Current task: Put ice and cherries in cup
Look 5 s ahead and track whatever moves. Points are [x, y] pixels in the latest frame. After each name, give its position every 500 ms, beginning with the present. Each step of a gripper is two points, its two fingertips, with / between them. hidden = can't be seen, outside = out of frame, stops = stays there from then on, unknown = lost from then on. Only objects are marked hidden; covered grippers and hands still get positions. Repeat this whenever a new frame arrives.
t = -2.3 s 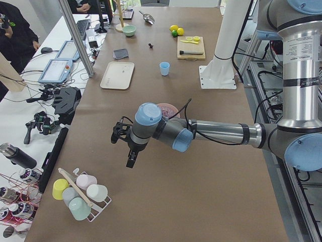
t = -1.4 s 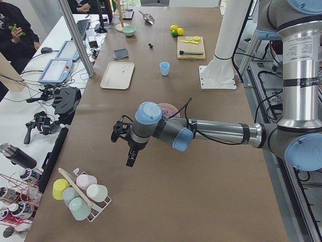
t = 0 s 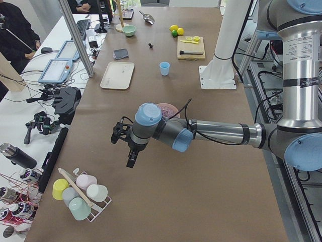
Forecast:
robot's left gripper: [129, 165]/[135, 148] [129, 165]/[135, 148] [130, 161]/[135, 145] [129, 147]/[136, 131] [129, 123]/[138, 110] [129, 109]/[134, 96] [135, 109]/[139, 97] [143, 115]/[147, 103] [149, 116]/[152, 105] [149, 116]/[152, 108] [149, 117]/[152, 110]

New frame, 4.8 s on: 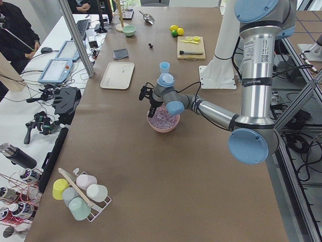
clear ice cube: [150, 114] [150, 114] [150, 114] [150, 114] [150, 113] [150, 111] [149, 99] [150, 85] [160, 62] [163, 59] [165, 60]
robot's left gripper: [149, 117]/[152, 109] [149, 118]/[152, 110] [150, 118]/[152, 110] [149, 118]/[152, 110] [150, 117]/[151, 112] [150, 114]/[151, 111] [149, 106]/[150, 103] [149, 80]/[150, 76] [160, 62]/[161, 59] [163, 62]/[164, 59] [164, 64]/[165, 61]

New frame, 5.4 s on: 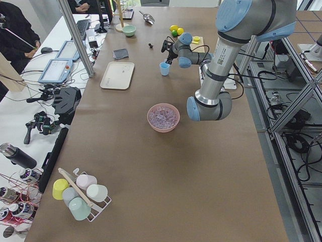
robot's left gripper: [166, 63]/[167, 61] [166, 63]/[167, 60] [165, 64]/[167, 55] [164, 62]/[166, 52] [156, 69]/[159, 59] [153, 90]/[155, 79] [154, 101]/[153, 89] [159, 108]/[156, 96] [166, 112]/[162, 101] [166, 112]/[163, 103] [166, 114]/[163, 105]

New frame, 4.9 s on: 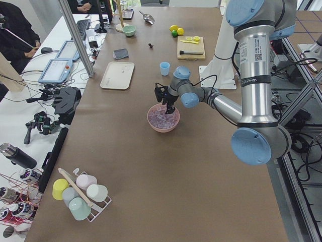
clear ice cube: [170, 115] [170, 115] [170, 115] [170, 115] [170, 115] [170, 115] [170, 115] [170, 115] [169, 114] [167, 112] [165, 104]
robot's left gripper: [166, 113]/[163, 105] [167, 116]/[165, 107] [169, 117]/[167, 108] [170, 117]/[167, 108] [170, 117]/[168, 108] [171, 116]/[169, 108] [171, 116]/[169, 108] [171, 117]/[169, 109] [171, 116]/[170, 112] [170, 115]/[170, 111] [165, 111]/[164, 107]

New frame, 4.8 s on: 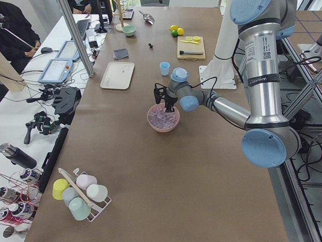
clear ice cube: [166, 110] [163, 95] [160, 79] [156, 64] [159, 63] [162, 63] [164, 63] hidden hidden hidden hidden
robot's left gripper: [168, 113]/[167, 109] [160, 101]/[159, 98] [152, 78]/[152, 74] [154, 65]/[154, 62] [161, 65]/[161, 62] [163, 64]/[163, 61] [163, 64]/[163, 61] [164, 66]/[163, 56] [155, 70]/[156, 60] [149, 91]/[150, 80] [154, 110]/[156, 99]

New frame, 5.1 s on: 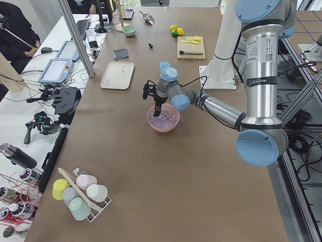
clear ice cube: [159, 119] [159, 119] [159, 119] [159, 119] [159, 119] [159, 119] [159, 118] [155, 109] [149, 98] [145, 86] [146, 71]
robot's left gripper: [155, 113]/[156, 102] [155, 122]/[156, 110] [157, 122]/[159, 110] [159, 122]/[161, 113] [160, 121]/[161, 113] [159, 121]/[160, 113] [159, 119]/[160, 114] [157, 116]/[158, 113] [150, 109]/[151, 106] [144, 89]/[144, 86] [147, 71]/[147, 68]

